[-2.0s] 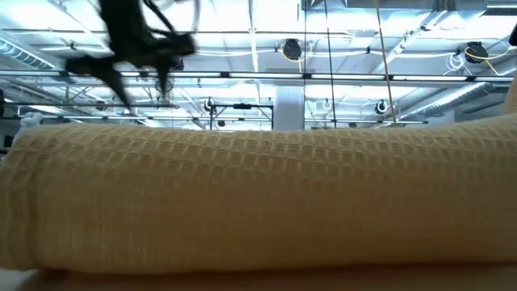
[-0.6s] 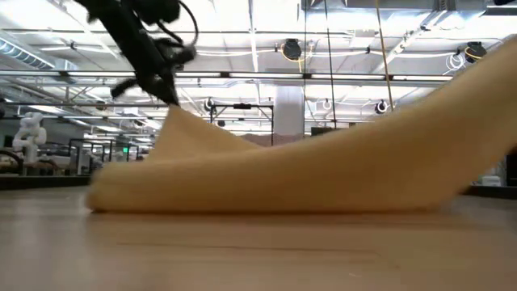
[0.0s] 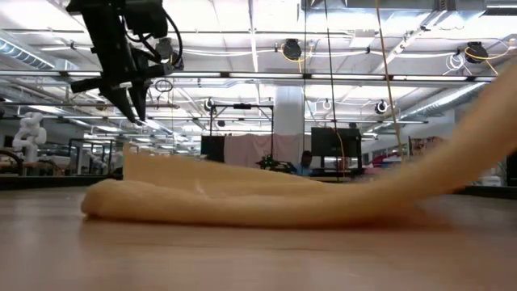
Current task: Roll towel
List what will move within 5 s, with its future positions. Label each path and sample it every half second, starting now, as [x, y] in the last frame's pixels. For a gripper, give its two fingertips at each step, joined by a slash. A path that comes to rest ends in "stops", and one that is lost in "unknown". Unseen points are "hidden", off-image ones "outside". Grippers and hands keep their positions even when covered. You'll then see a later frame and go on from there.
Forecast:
yellow waffle-weave towel: [311, 184] [319, 209] [308, 213] [297, 217] [291, 221] [291, 222] [290, 222] [287, 221] [279, 222] [281, 206] [282, 191]
robot's left gripper: [134, 122]/[143, 121] [213, 125]/[225, 115] [241, 195]/[248, 192] [200, 190]/[202, 190] [233, 162]/[235, 161] [238, 169]/[251, 163] [253, 180]/[264, 175] [268, 159]/[268, 159] [243, 169]/[247, 168] [216, 169]/[226, 166] [148, 192]/[151, 197]

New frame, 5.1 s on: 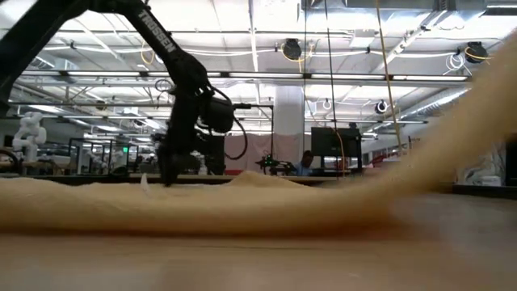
yellow waffle-weave towel: [283, 188] [288, 184] [292, 187] [298, 196] [298, 200] [299, 204] [301, 205] [301, 205] [302, 205] [304, 206] [306, 207]
robot's left gripper: [164, 185]/[167, 191] [217, 141]/[224, 137] [218, 109]/[233, 98] [221, 150]/[254, 127] [232, 189]/[259, 175] [251, 181]/[253, 180] [242, 79]/[242, 79] [247, 149]/[270, 135] [252, 189]/[271, 183] [244, 184]/[258, 179] [232, 199]/[253, 197]

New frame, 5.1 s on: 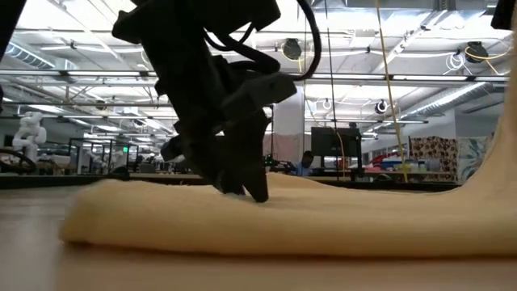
yellow waffle-weave towel: [307, 207] [287, 207] [279, 222] [279, 222] [279, 222] [274, 192] [279, 125] [259, 108] [248, 102] [272, 98] [279, 113]
robot's left gripper: [240, 203]/[259, 200] [234, 195]/[239, 194] [244, 176]/[264, 164] [246, 203]/[264, 197] [259, 196]/[268, 192] [296, 131]/[296, 131] outside outside outside outside outside

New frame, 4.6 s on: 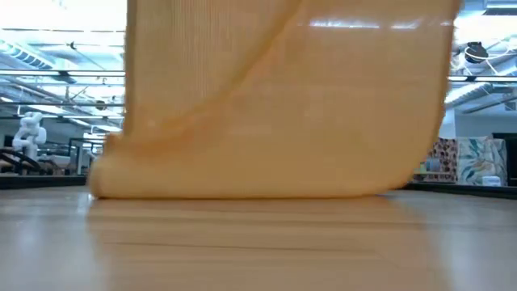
yellow waffle-weave towel: [279, 97] [279, 117] [279, 136] [280, 153] [287, 159] [287, 162] [300, 169] [305, 172] stops
robot's left gripper: outside outside outside [148, 56]/[148, 56] [177, 85]/[177, 85] [177, 91]/[177, 91] [171, 93]/[179, 98] [242, 68]/[255, 57] [304, 71]/[309, 54] [339, 92]/[343, 83] [348, 82]/[349, 82]
robot's right gripper: outside outside outside [430, 29]/[430, 29] [426, 40]/[426, 40] [410, 44]/[410, 44] [384, 65]/[384, 65] [377, 68]/[377, 68] [371, 66]/[371, 66] [371, 66]/[371, 66] [378, 53]/[381, 56]

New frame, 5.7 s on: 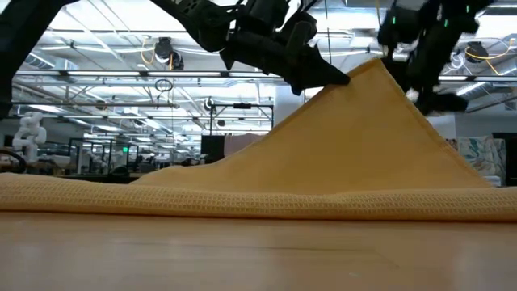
yellow waffle-weave towel: [305, 171] [305, 171] [305, 171] [312, 170] [329, 167] [343, 165] stops
robot's left gripper: [346, 79]/[347, 79] [345, 79]/[345, 79] [343, 82]/[343, 82] [343, 82]/[343, 82] [344, 81]/[344, 81] [343, 83]/[343, 83] [344, 83]/[344, 82] [343, 83]/[344, 83] [340, 88]/[341, 88] stops
robot's right gripper: [383, 127]/[399, 135] [399, 187]/[415, 194] [379, 192]/[386, 195] [374, 174]/[374, 174] [390, 158]/[394, 159] [387, 151]/[404, 159] [401, 167]/[420, 174] [410, 174]/[435, 182] [372, 102]/[384, 115] [371, 49]/[372, 69] [355, 67]/[354, 84]

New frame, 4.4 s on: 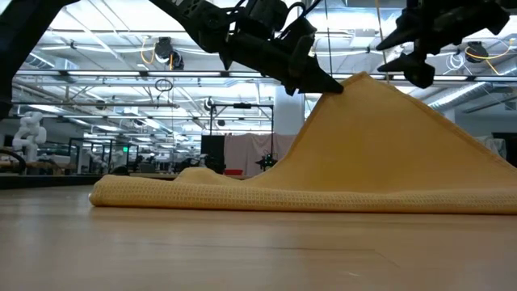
yellow waffle-weave towel: [342, 167] [342, 167] [342, 167] [340, 176] [339, 180] [337, 186] [329, 195] [321, 196] [297, 196] [283, 196] [283, 196]
robot's left gripper: [340, 88]/[340, 88] [340, 88]/[341, 88] [339, 89]/[340, 89] [282, 106]/[289, 102] [220, 168]/[226, 169] [216, 169]/[221, 169] [219, 169]/[223, 169] [197, 194]/[201, 192] [145, 208]/[147, 210] [165, 141]/[169, 137] [122, 139]/[139, 135]
robot's right gripper: [374, 50]/[375, 69] [357, 59]/[355, 78] [354, 79]/[354, 80] [375, 111]/[375, 111] [390, 123]/[390, 124] [397, 134]/[398, 134] [405, 144]/[415, 143] [412, 149]/[423, 157] [422, 161]/[429, 168] [405, 129]/[411, 139] [414, 119]/[420, 129]

